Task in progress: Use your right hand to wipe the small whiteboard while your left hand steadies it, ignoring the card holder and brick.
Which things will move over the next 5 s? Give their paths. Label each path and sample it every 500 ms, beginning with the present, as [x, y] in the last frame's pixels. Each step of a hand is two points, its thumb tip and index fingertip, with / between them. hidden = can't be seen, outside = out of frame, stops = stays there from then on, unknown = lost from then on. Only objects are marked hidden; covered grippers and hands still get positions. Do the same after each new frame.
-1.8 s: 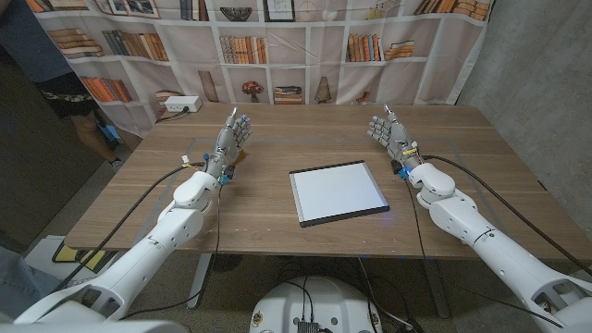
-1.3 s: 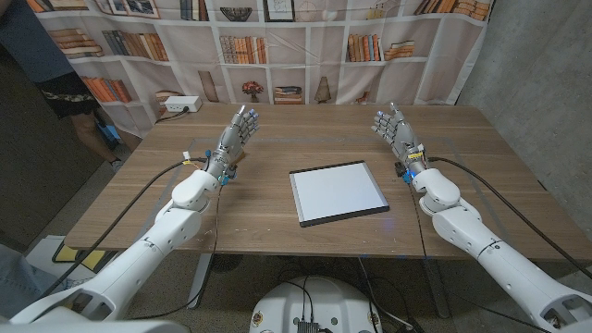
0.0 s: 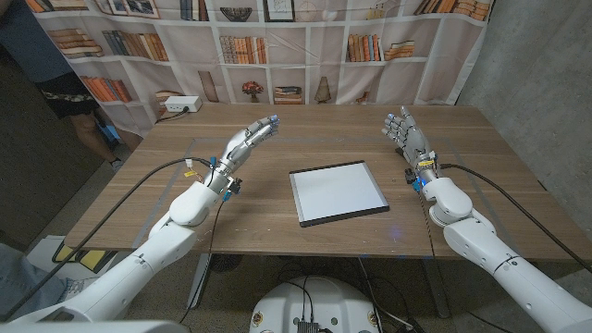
left robot hand: [277, 124]/[276, 117] [277, 144]/[280, 129] [280, 159]/[282, 139] [285, 167]/[287, 144] [291, 176]/[294, 152] [296, 188]/[300, 167] [301, 198]/[306, 179] [301, 204]/[308, 186] [302, 209]/[309, 194] [303, 211]/[310, 198] [304, 211]/[311, 199]
right robot hand: [403, 107]/[388, 116] [403, 105]/[389, 114] [402, 105]/[389, 114] [405, 105]/[392, 114] [412, 106]/[398, 115] [412, 110]/[398, 119] [412, 116]/[397, 124] [414, 118]/[400, 126] [415, 119]/[401, 127] [416, 120]/[403, 128] [421, 123]/[408, 131]

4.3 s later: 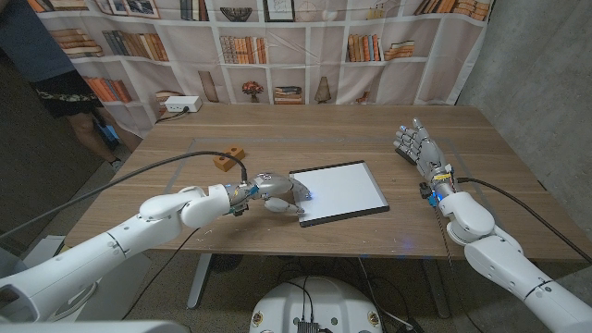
right robot hand: [415, 119]/[401, 128] [418, 120]/[404, 130] [426, 127]/[413, 134] [434, 133]/[423, 140] [436, 142]/[431, 151] [437, 152]/[444, 155] [439, 161]/[455, 161] [444, 172]/[461, 167] [447, 184]/[466, 175] [448, 199]/[467, 183] [445, 213]/[463, 194]

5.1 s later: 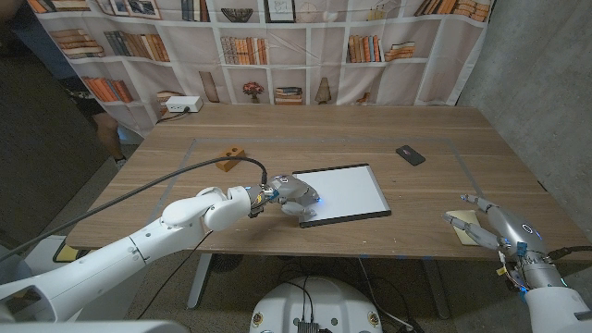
yellow sponge: [467, 228] [467, 228] [467, 228] [468, 228] [466, 228] [450, 226] [438, 226] stops
right robot hand: [444, 216]/[462, 197] [448, 226]/[462, 205] [450, 231]/[462, 210] [454, 229]/[462, 215] [460, 226]/[457, 216] [457, 218]/[453, 207] [450, 215]/[448, 202] [438, 221]/[441, 206] [427, 227]/[435, 210] [427, 226]/[432, 212] [430, 222]/[431, 213]

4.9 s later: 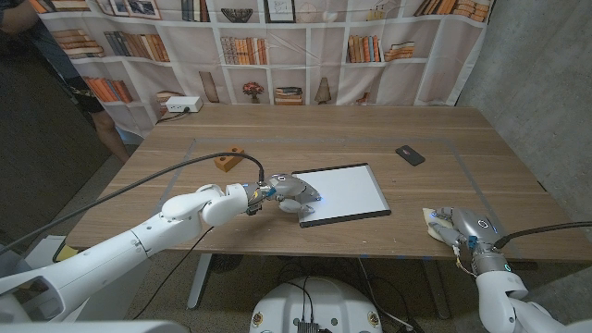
yellow sponge: [439, 226] [439, 220] [438, 215] [438, 210] [417, 196] [395, 182] [376, 178] [363, 182] [360, 185] stops
right robot hand: [430, 224]/[431, 214] [430, 217]/[429, 208] [430, 210]/[428, 203] [429, 203]/[426, 198] [408, 189]/[406, 185] [387, 175]/[385, 172] [366, 172]/[362, 169] [354, 177]/[349, 174] [350, 181]/[346, 179] [348, 185]/[344, 183] [346, 186]/[342, 185]

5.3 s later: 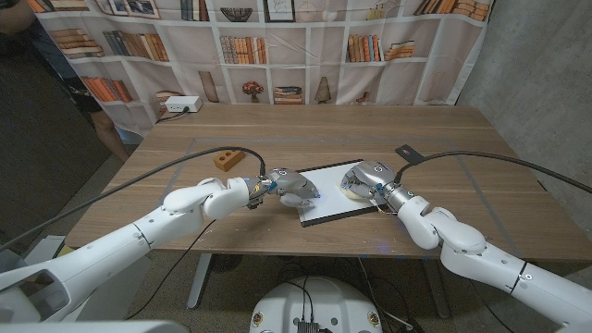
yellow sponge: [356, 188] [353, 183] [352, 181] [353, 182] [354, 190] [351, 186] [352, 180] [354, 174] [351, 179] stops
right robot hand: [345, 185]/[341, 184] [343, 181]/[339, 179] [343, 179]/[339, 177] [342, 181]/[339, 179] [342, 188]/[338, 187] [339, 185]/[335, 183] [342, 179]/[338, 177] [345, 173]/[341, 171] [342, 178]/[338, 177] [338, 186]/[333, 185] [339, 181]/[334, 181]

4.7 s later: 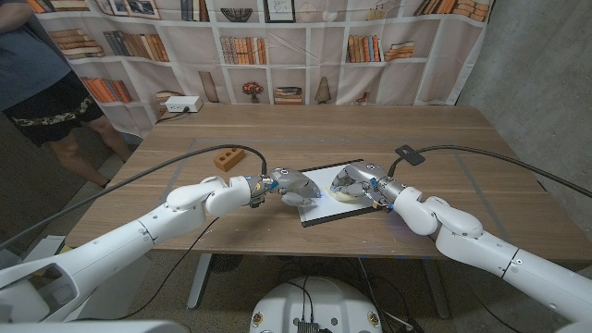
yellow sponge: [344, 190] [351, 178] [357, 172] [349, 182] [345, 188] [344, 187] [352, 176] [355, 176] [356, 178] [353, 183] [351, 186]
right robot hand: [336, 189]/[331, 188] [341, 177]/[337, 176] [348, 170]/[343, 169] [341, 180]/[336, 179] [337, 188]/[332, 186] [335, 187]/[330, 185] [344, 175]/[338, 174] [346, 174]/[341, 173] [347, 177]/[341, 176] [344, 181]/[339, 180] [342, 184]/[337, 183]

